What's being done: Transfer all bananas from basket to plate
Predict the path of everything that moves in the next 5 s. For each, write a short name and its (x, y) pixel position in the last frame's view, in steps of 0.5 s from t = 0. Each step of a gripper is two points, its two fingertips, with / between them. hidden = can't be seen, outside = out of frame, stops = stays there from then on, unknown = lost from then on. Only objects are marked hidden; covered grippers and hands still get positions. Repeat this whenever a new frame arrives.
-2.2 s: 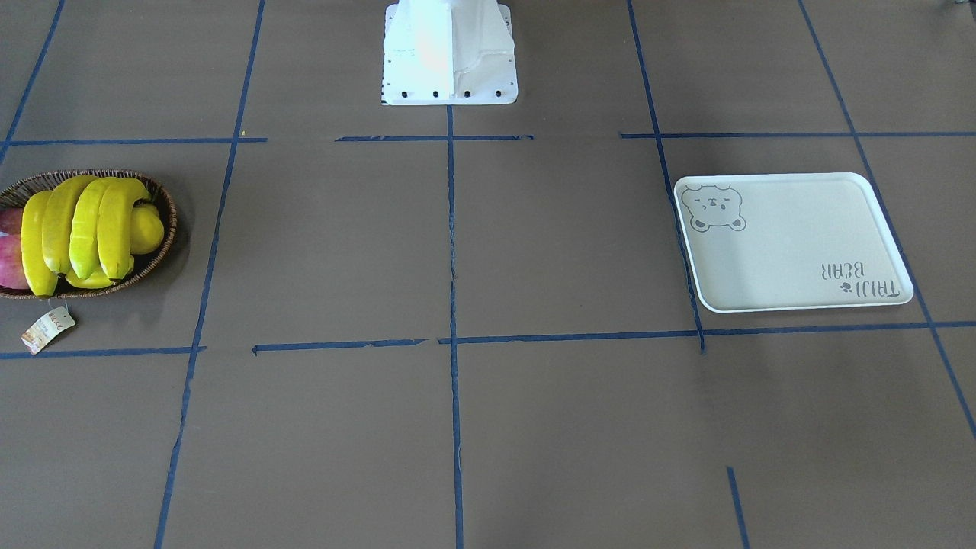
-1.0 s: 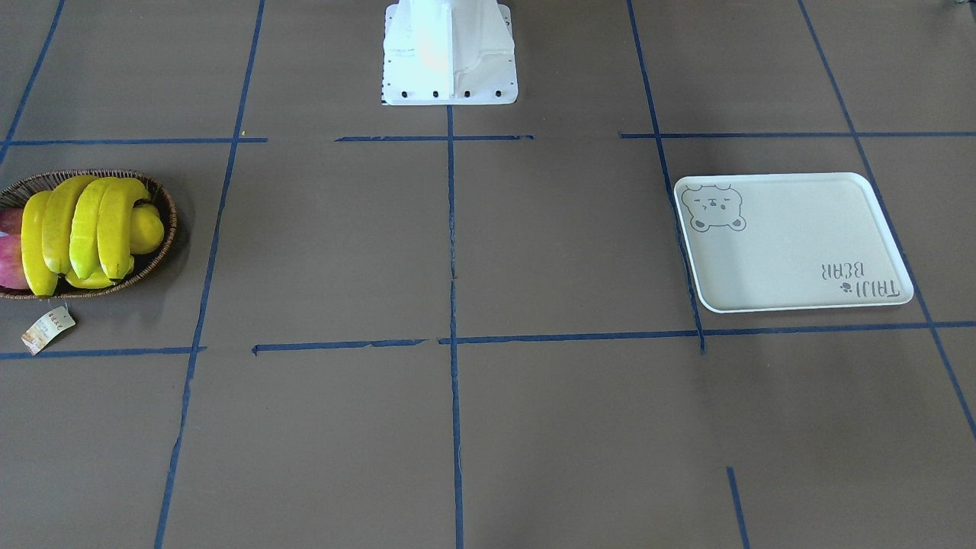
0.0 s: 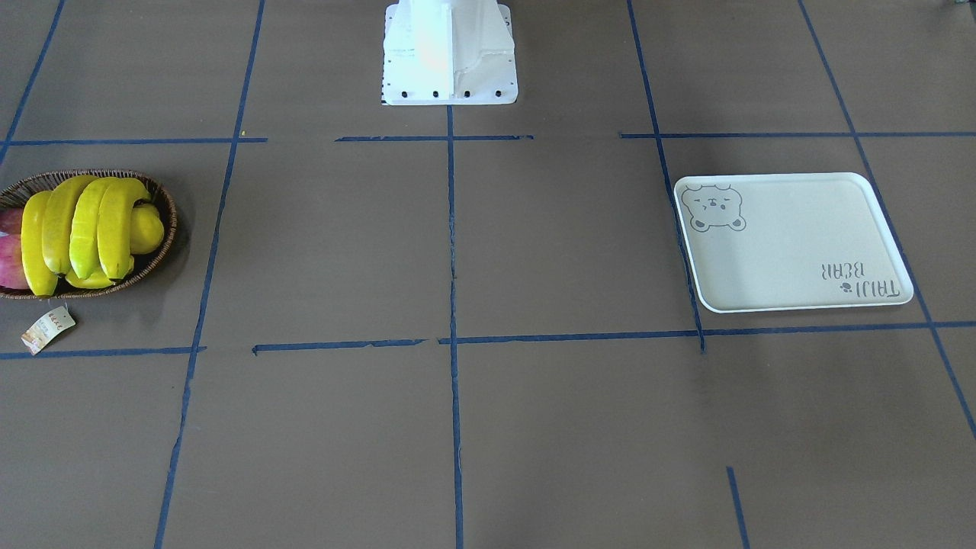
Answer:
slender yellow banana: (117, 226) (117, 226) (117, 226) (117, 226) (117, 226) (117, 226) (117, 226) (117, 226) (117, 226) (117, 228) (135, 214)
robot's right gripper: outside outside outside outside (108, 219)/(33, 224) (162, 210)/(92, 208) (143, 204)/(74, 199) (149, 202)/(87, 199) (147, 203)/(91, 200) (143, 203)/(97, 200) (133, 203)/(108, 202)

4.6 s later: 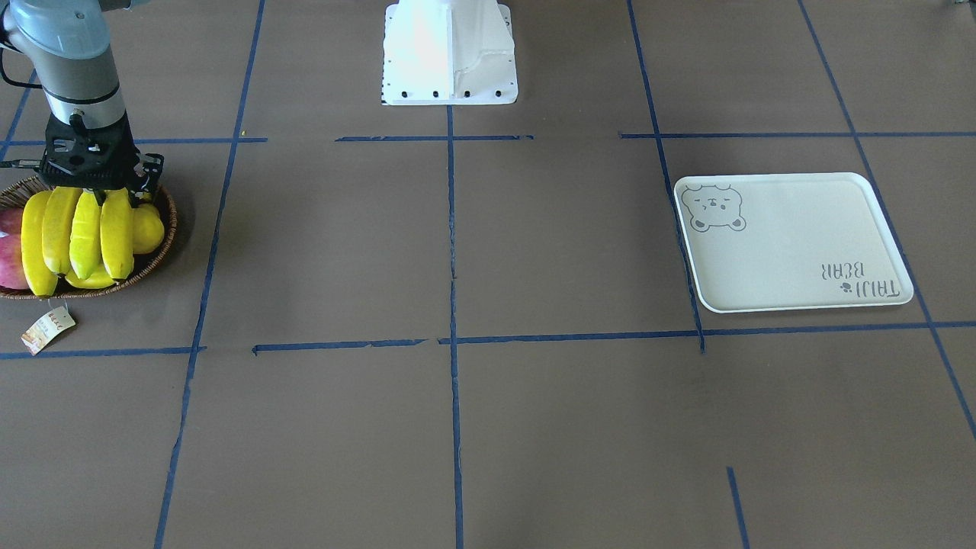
slender yellow banana: (117, 229) (140, 210) (162, 192) (204, 174) (319, 163) (389, 155) (422, 150) (454, 146) (463, 146) stops
robot's left gripper: outside outside outside outside (943, 239)/(898, 233) (749, 235)/(708, 220) (589, 197)/(542, 169) (513, 179)/(464, 150) (489, 168)/(441, 139) (480, 167)/(441, 145) (468, 162)/(451, 153)
robot's right gripper: (140, 203)/(101, 201) (133, 203)/(109, 201) (141, 168)/(114, 167) (227, 150)/(202, 151) (345, 136)/(323, 141) (418, 117)/(399, 127) (461, 109)/(443, 120) (471, 109)/(452, 120) (471, 111)/(453, 122) (471, 112)/(453, 123) (476, 104)/(444, 124)

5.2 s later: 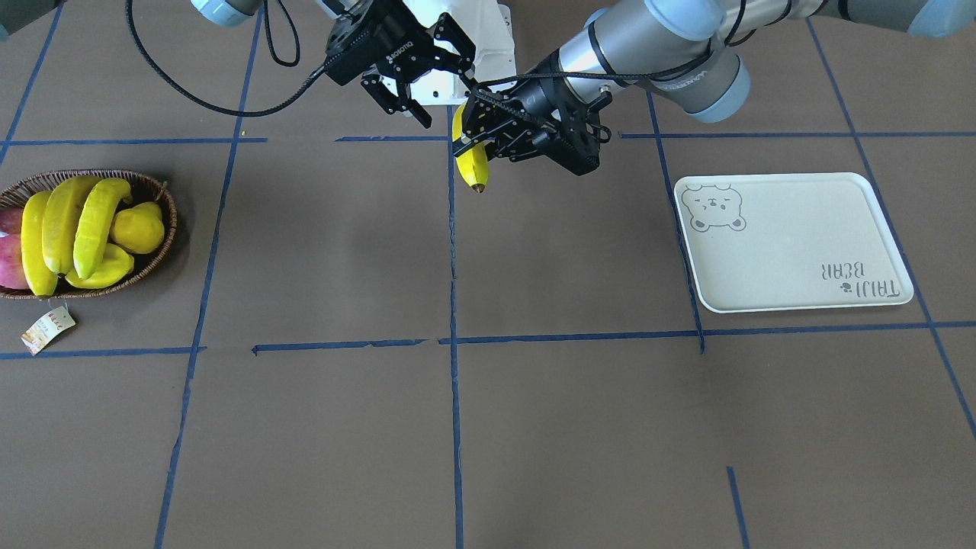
slender yellow banana: (470, 148) (557, 186) (687, 211) (843, 226) (854, 239) (851, 246) stops
robot's left gripper: (472, 161)/(455, 152) (545, 196)/(529, 190) (733, 248)/(719, 247) (859, 246)/(843, 247) (872, 247)/(856, 249) (886, 245)/(846, 248) (885, 237)/(841, 238) (879, 235)/(835, 235) stops
robot's right gripper: (480, 96)/(435, 123) (467, 94)/(417, 123) (413, 148)/(357, 162) (370, 168)/(309, 177) (366, 169)/(305, 178) (344, 174)/(283, 182) (243, 171)/(179, 177) (164, 169)/(97, 172) (138, 192)/(76, 190) (131, 199)/(79, 196) (129, 202)/(81, 199)

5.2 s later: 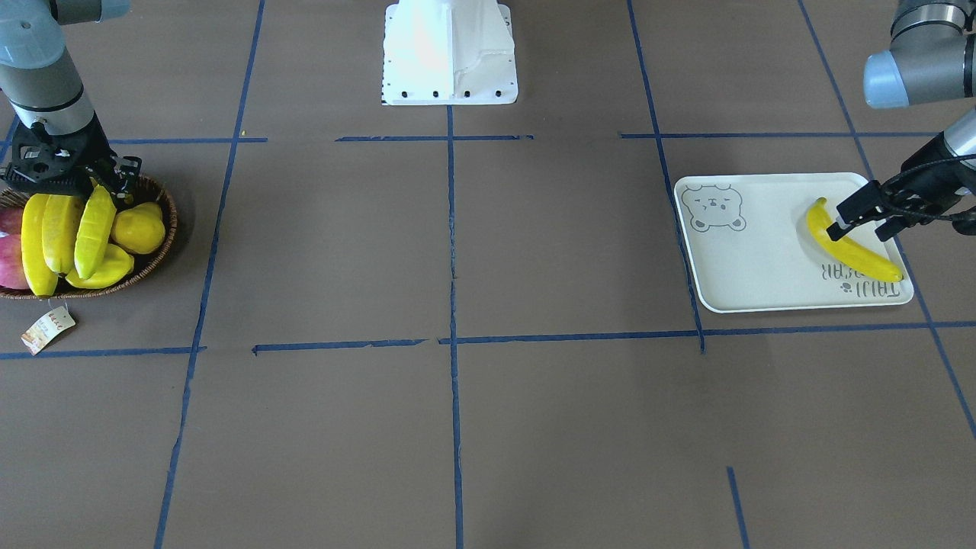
bright yellow banana: (95, 227) (138, 219) (182, 211) (267, 195) (385, 172) (407, 169) (430, 167) (449, 167) (463, 175) (514, 204) (620, 218)
robot's left gripper: (875, 237)/(830, 236) (875, 236)/(830, 235) (872, 236)/(827, 235) (783, 245)/(741, 243) (623, 207)/(585, 193) (511, 177)/(468, 156) (460, 168)/(418, 147) (447, 171)/(420, 158) (446, 175)/(429, 167) (510, 218)/(495, 214) (661, 252)/(646, 253)
robot's right gripper: (127, 202)/(85, 200) (118, 200)/(93, 198) (148, 174)/(124, 176) (307, 168)/(285, 175) (401, 141)/(381, 151) (447, 135)/(427, 145) (456, 130)/(436, 141) (457, 127)/(437, 138) (464, 112)/(424, 135) (436, 87)/(385, 118) (374, 105)/(323, 129)

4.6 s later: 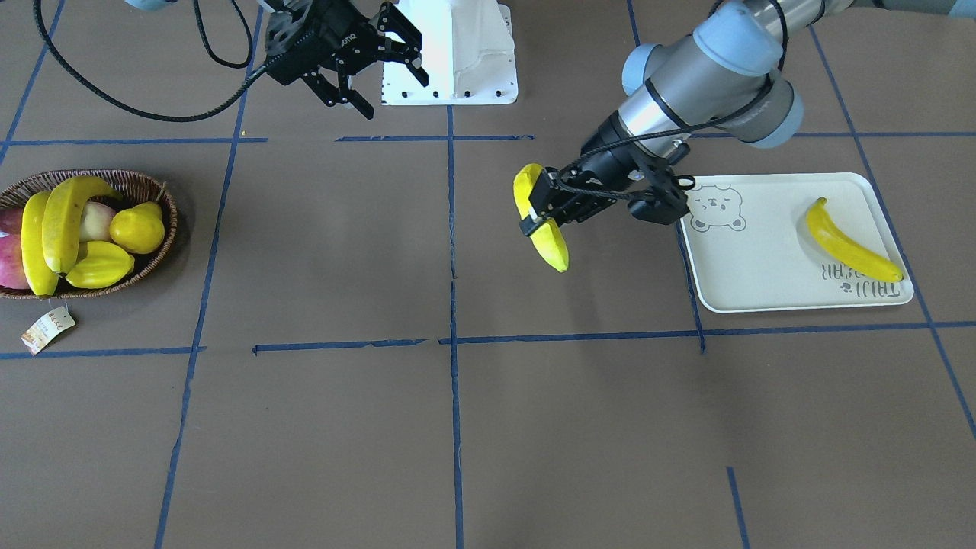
bright yellow banana: (538, 218) (642, 217) (745, 217) (805, 226) (817, 244) stops
thick dark yellow banana: (61, 221) (61, 221) (61, 221) (61, 221) (61, 221) (61, 221) (61, 221) (61, 221) (61, 221) (62, 222) (80, 220)
robot's left gripper: (538, 232)/(523, 230) (690, 248)/(675, 249) (787, 230)/(772, 237) (812, 237)/(797, 243) (829, 234)/(795, 244) (807, 214)/(759, 223) (750, 210)/(699, 219) (707, 205)/(657, 215) (699, 203)/(649, 213) stops
robot's right gripper: (425, 84)/(375, 114) (359, 115)/(308, 137) (318, 141)/(265, 157) (312, 144)/(260, 159) (298, 148)/(246, 162) (218, 163)/(163, 172) (137, 171)/(76, 177) (113, 179)/(54, 181) (100, 187)/(41, 186) (99, 196)/(43, 194) (89, 199)/(64, 199)

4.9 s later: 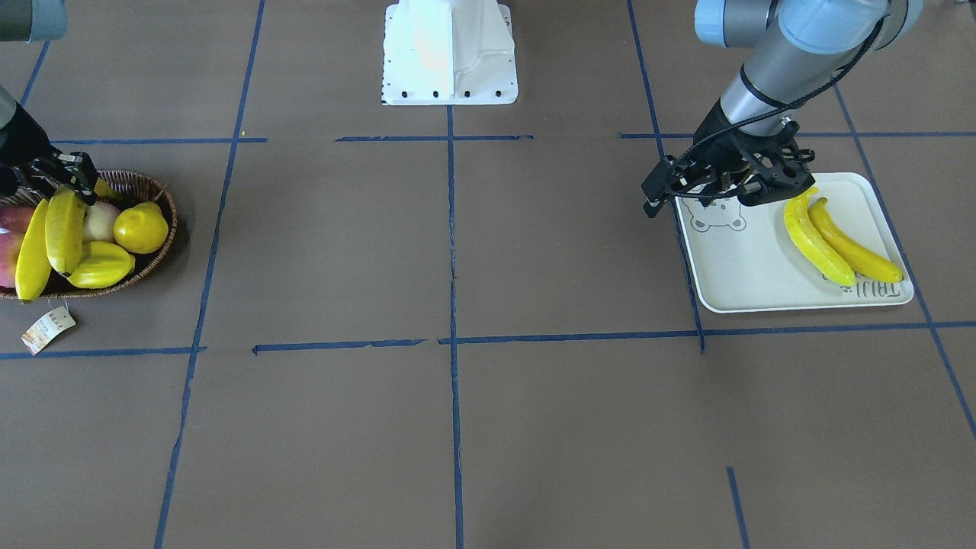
thick dark yellow banana: (66, 224) (128, 206) (191, 188) (266, 171) (355, 155) (443, 139) (445, 139) (450, 140) (502, 154) (606, 184) (711, 214)
robot's left gripper: (699, 203)/(649, 212) (699, 203)/(649, 213) (672, 201)/(622, 209) (589, 197)/(544, 192) (524, 177)/(481, 161) (473, 173)/(427, 155) (455, 164)/(419, 149) (443, 158)/(426, 151) (472, 182)/(455, 177) (597, 241)/(580, 243) (718, 241)/(701, 246)
robot's right gripper: (95, 200)/(57, 198) (79, 188)/(53, 188) (141, 160)/(117, 167) (344, 139)/(322, 149) (427, 118)/(406, 129) (455, 108)/(434, 119) (456, 107)/(435, 119) (458, 103)/(431, 118) (454, 78)/(404, 108) (395, 81)/(342, 105) (335, 109)/(276, 123)

